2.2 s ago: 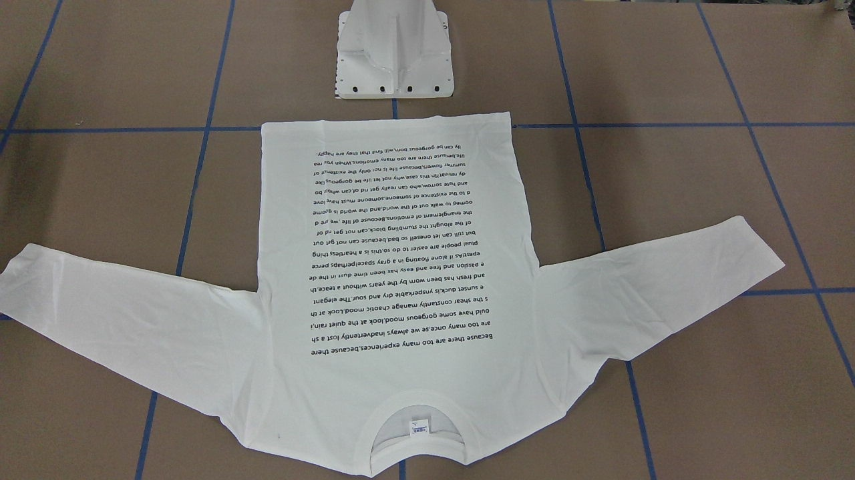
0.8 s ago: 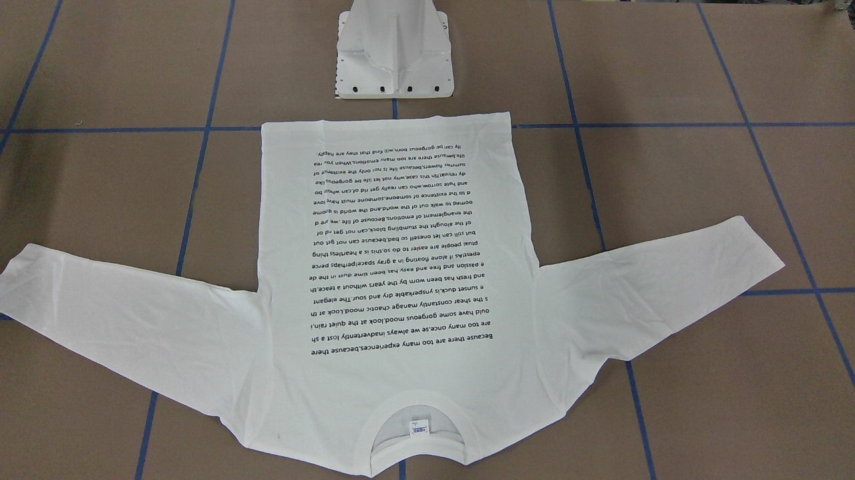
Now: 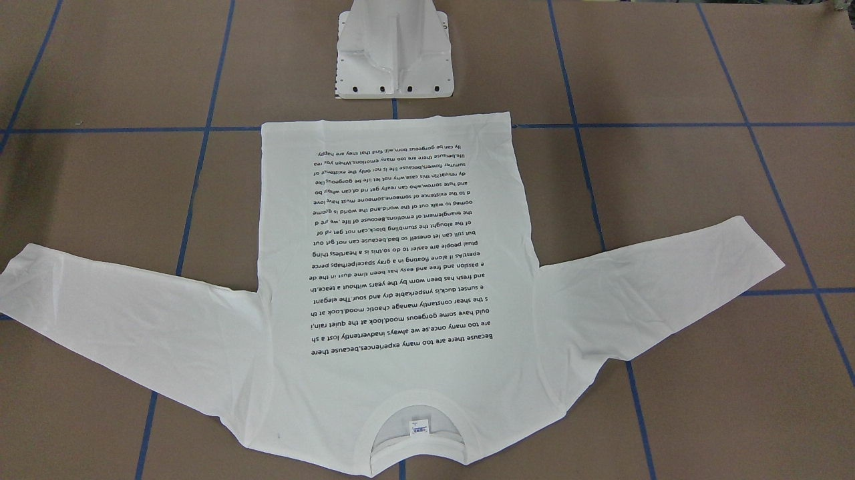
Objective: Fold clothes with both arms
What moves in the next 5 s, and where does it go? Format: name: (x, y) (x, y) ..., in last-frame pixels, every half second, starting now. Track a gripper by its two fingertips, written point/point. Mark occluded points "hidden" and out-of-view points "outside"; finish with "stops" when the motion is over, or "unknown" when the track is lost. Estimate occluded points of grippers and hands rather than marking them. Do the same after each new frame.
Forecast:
robot's right gripper: outside outside outside outside outside outside (2, 290)/outside outside outside (2, 295)/outside (6, 293)/outside

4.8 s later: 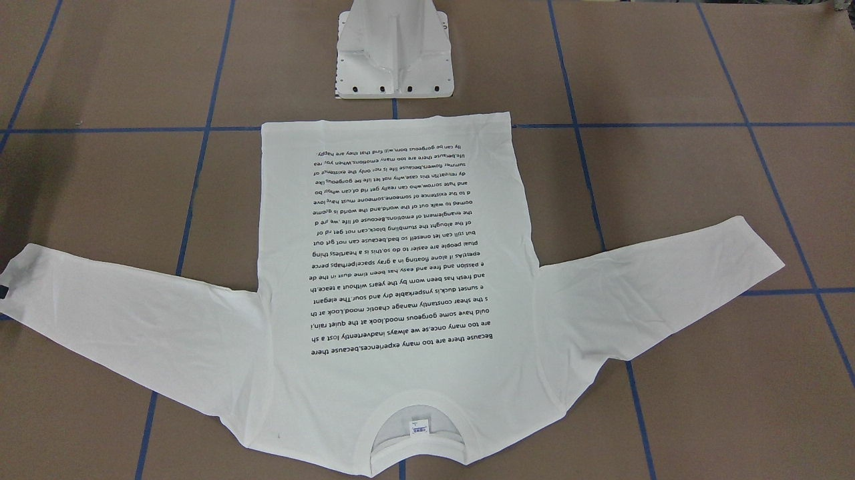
white long-sleeve shirt with printed text: (391, 303) (391, 303) (391, 303) (391, 303) (407, 302) (422, 301) (438, 300) stops
robot's right gripper: (6, 293)/outside outside (1, 293)/outside (21, 289)/(20, 289) (125, 297)/(125, 297) (287, 308)/(286, 307) (454, 296)/(453, 295) (492, 272)/(491, 272) (511, 253)/(510, 253) (517, 255)/(516, 255) (524, 262)/(522, 262)

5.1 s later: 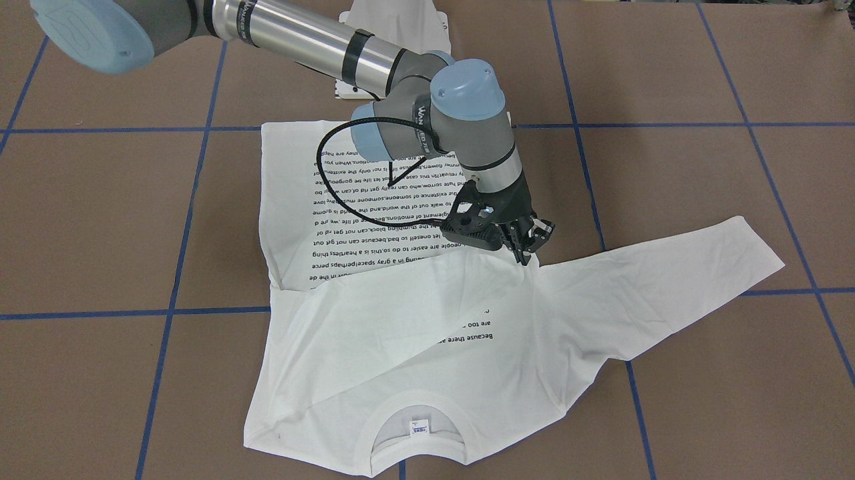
robot's left gripper: outside outside outside outside (847, 204)/(804, 199) (808, 241)/(771, 237) (795, 255)/(759, 254) (791, 259)/(760, 259) (791, 258)/(761, 259) (790, 258)/(759, 259) (777, 256)/(746, 256)
robot's right gripper: (524, 262)/(523, 261) (533, 259)/(529, 258) (556, 258)/(516, 250) (527, 260)/(480, 244) (371, 268)/(333, 248) (263, 263)/(230, 242) (240, 256)/(207, 235) stops

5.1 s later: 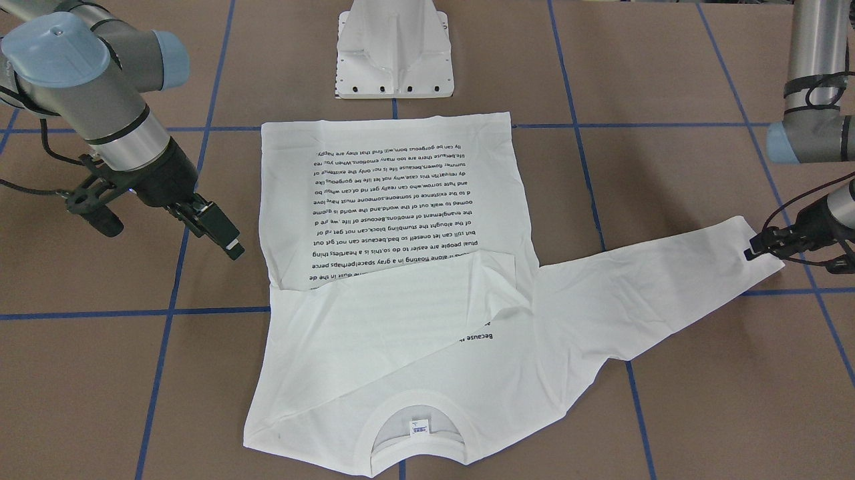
white long-sleeve shirt with printed text: (441, 299) (441, 299) (441, 299) (438, 299) (435, 300) (427, 300) (416, 299) (405, 299) stops
robot's left gripper: (776, 255)/(745, 256) (780, 254)/(749, 255) (776, 257)/(756, 258) (764, 259)/(763, 259) (733, 256)/(733, 256) (576, 246)/(576, 246) (449, 231)/(448, 231) (366, 239)/(365, 239) (324, 232)/(324, 232) (301, 238)/(301, 238) (295, 244)/(293, 244)
robot's right gripper: (238, 255)/(205, 235) (237, 255)/(205, 235) (237, 253)/(205, 234) (236, 254)/(205, 234) (232, 253)/(200, 233) (196, 246)/(162, 228) (148, 246)/(112, 229) (134, 246)/(97, 229) stops

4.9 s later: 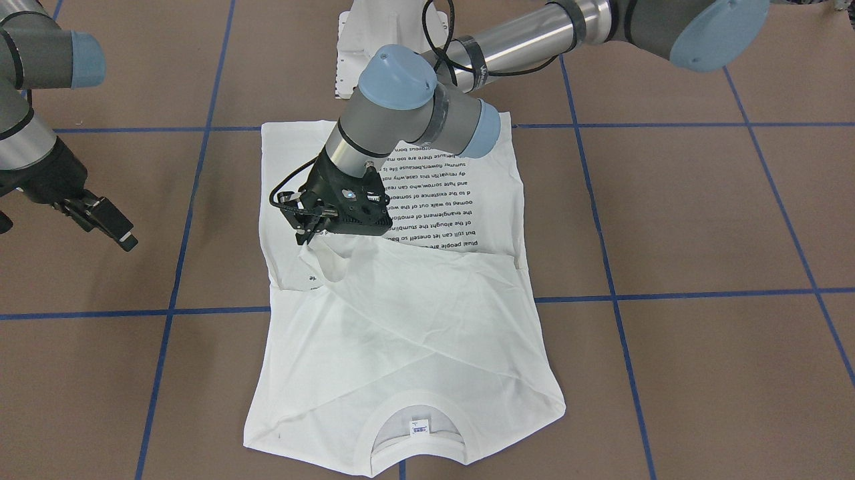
robot's left gripper: (299, 244)/(298, 243) (282, 239)/(268, 238) (278, 227)/(234, 224) (310, 201)/(267, 196) (434, 204)/(396, 195) (491, 207)/(455, 198) stops
robot's right gripper: (132, 247)/(95, 229) (131, 249)/(93, 232) (132, 248)/(94, 230) (172, 224)/(136, 208) (241, 170)/(206, 158) (269, 128)/(237, 116) (273, 125)/(245, 109) (282, 132)/(258, 116) (278, 134)/(257, 121) (275, 135)/(258, 124) (269, 129)/(268, 128)

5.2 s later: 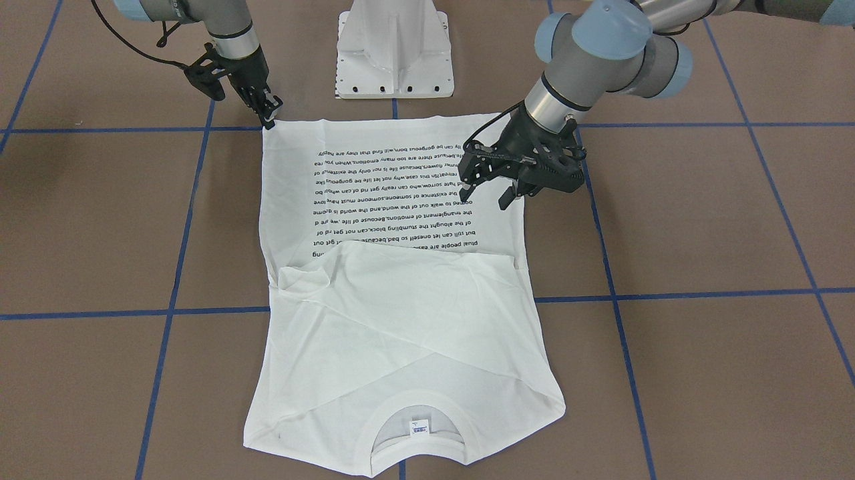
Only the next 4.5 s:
robot's left gripper: (506, 205)/(471, 199) (524, 164)/(494, 163) (512, 133)/(483, 136) (516, 121)/(483, 127) (523, 115)/(491, 122) (522, 118)/(495, 126) (516, 115)/(492, 123) (513, 113)/(491, 120) (510, 114)/(495, 120) (503, 116)/(502, 117)

